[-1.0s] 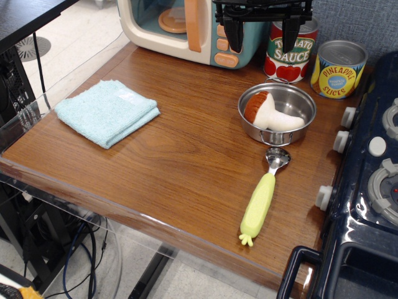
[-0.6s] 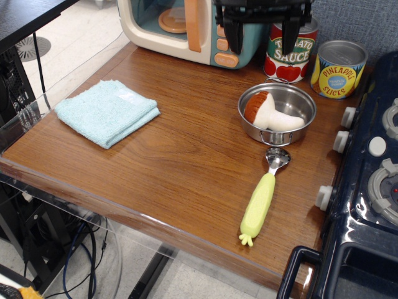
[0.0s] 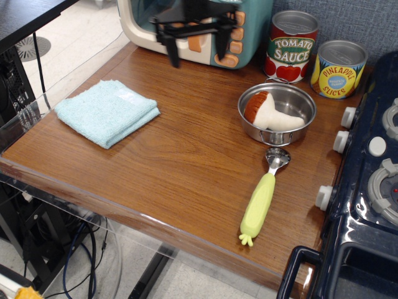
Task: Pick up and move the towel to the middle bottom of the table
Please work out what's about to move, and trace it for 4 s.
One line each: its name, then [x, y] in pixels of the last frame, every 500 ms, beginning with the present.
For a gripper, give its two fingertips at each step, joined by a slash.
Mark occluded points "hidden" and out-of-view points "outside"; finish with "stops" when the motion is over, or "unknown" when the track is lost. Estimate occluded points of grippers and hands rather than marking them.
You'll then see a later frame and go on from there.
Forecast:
light blue folded towel: [107, 113] [107, 113] [109, 112] [110, 112] [117, 120] [131, 138] [146, 157] [158, 172] [158, 172]
black robot gripper: [176, 67]/[221, 60] [134, 79]/[169, 65] [130, 95]/[161, 79] [127, 111]/[153, 93] [129, 128]/[154, 109] [140, 147]/[170, 125] [151, 166]/[185, 142] [160, 173]/[198, 147] [161, 132]/[204, 105]

